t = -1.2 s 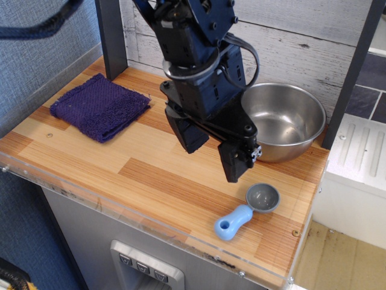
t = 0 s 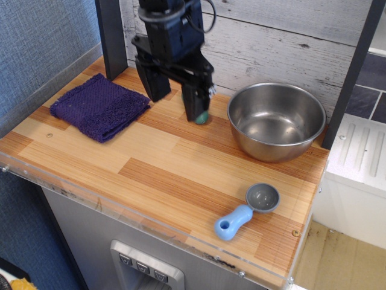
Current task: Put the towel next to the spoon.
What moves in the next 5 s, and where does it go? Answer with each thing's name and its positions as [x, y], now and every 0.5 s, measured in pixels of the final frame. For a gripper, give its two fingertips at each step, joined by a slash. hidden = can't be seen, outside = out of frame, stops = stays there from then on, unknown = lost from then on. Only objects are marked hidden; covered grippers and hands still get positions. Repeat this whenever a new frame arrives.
purple towel: [100, 107] [100, 107] [100, 107] [100, 107] [100, 107] [100, 109] [109, 122] [143, 148] [175, 170] [177, 172] [179, 174]
black robot gripper: [156, 101]/[192, 120] [127, 91]/[161, 109] [98, 80]/[130, 98] [83, 85]/[114, 101] [78, 99]/[108, 115] [77, 107]/[106, 123] [86, 117]/[115, 136] [119, 137]/[147, 163] [151, 155]/[178, 185] [153, 149]/[180, 177] [154, 142]/[181, 170]

